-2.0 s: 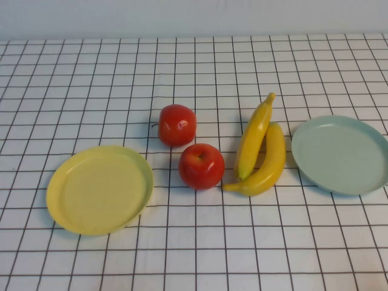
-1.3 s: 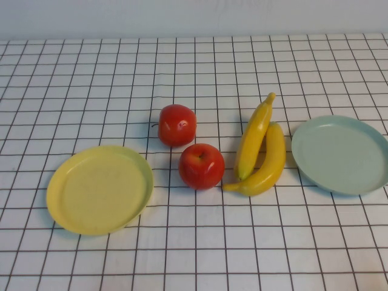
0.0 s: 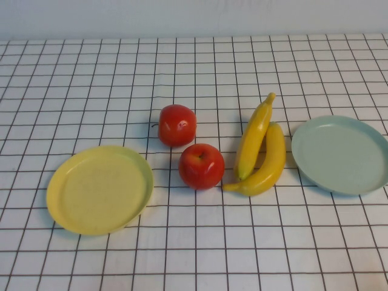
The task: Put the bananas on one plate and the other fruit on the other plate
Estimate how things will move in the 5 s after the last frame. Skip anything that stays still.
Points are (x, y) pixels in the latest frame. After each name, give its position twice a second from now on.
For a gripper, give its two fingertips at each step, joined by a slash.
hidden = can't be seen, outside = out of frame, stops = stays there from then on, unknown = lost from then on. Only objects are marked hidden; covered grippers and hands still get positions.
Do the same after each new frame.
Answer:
red apple: (201, 166) (201, 166) (201, 166) (201, 166) (201, 166) (201, 166) (201, 166) (201, 166) (202, 165) (200, 156) (162, 138)
robot's left gripper: outside outside outside outside outside (83, 153)/(91, 158) (153, 141)/(183, 164) (194, 133)/(220, 157) (192, 147)/(218, 170) (192, 146)/(217, 165) (163, 94)/(192, 116)

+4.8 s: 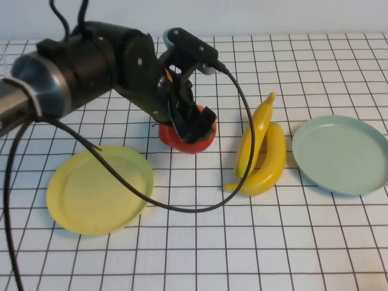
red apple: (192, 130) (116, 151) (85, 179) (83, 173) (90, 188) (88, 185) (89, 186) (89, 183) (89, 184) (92, 183) (91, 187)
red apple: (177, 125) (177, 125) (177, 125) (177, 125) (177, 125) (177, 125) (180, 122) (180, 120) (164, 107) (138, 107) (120, 145)
robot's left gripper: (183, 114)/(209, 134) (107, 131)/(136, 150) (71, 167)/(102, 180) (67, 160)/(102, 173) (64, 131)/(103, 142) (149, 104)/(183, 114) (172, 108)/(204, 118) (168, 121)/(200, 131) (171, 122)/(198, 131) (121, 98)/(153, 112) (106, 149)/(137, 162)

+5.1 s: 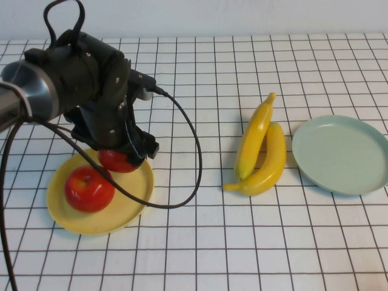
red apple: (90, 189) (72, 199) stops
red apple: (119, 152) (112, 158) (129, 164) (121, 158) (127, 161) stops
robot's left gripper: (106, 148)/(137, 162) (107, 149)/(143, 165) (111, 107)/(114, 108) (59, 155)/(60, 155) (21, 207)/(21, 207) outside outside stops

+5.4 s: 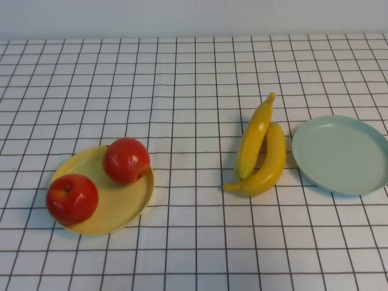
yellow banana: (268, 165) (268, 165) (268, 165) (268, 165) (269, 165) (260, 144) (311, 122) (387, 138) (361, 135) (350, 135) (350, 135)
yellow banana: (253, 138) (253, 138) (253, 138) (253, 138) (252, 136) (226, 142) (209, 147) stops
pale green plate: (342, 155) (342, 155) (342, 155) (342, 155) (342, 155) (342, 155) (342, 155) (342, 155) (338, 144) (336, 139) (336, 139)
robot's right gripper: outside (312, 186)/(312, 186) (260, 170)/(291, 163) (265, 170)/(295, 170) (259, 163)/(287, 167) (257, 163)/(276, 165) (304, 122)/(325, 118) outside (354, 140)/(373, 137) (354, 117)/(375, 113) (254, 139)/(271, 128)

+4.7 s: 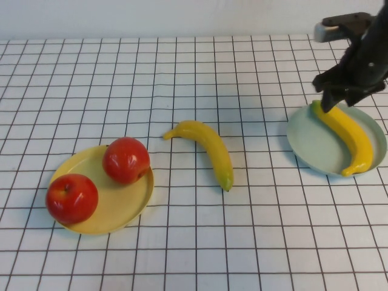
yellow banana: (209, 147) (209, 147) (208, 147) (216, 144) (268, 137) (319, 130) (326, 129) (323, 133) stops
robot's right gripper: (325, 108)/(345, 104) (225, 151)/(244, 136) (210, 165)/(231, 152) (212, 152)/(226, 144) (295, 119)/(314, 116) (327, 149)/(347, 148) (325, 144)/(352, 143) (353, 98)/(358, 98) outside outside outside

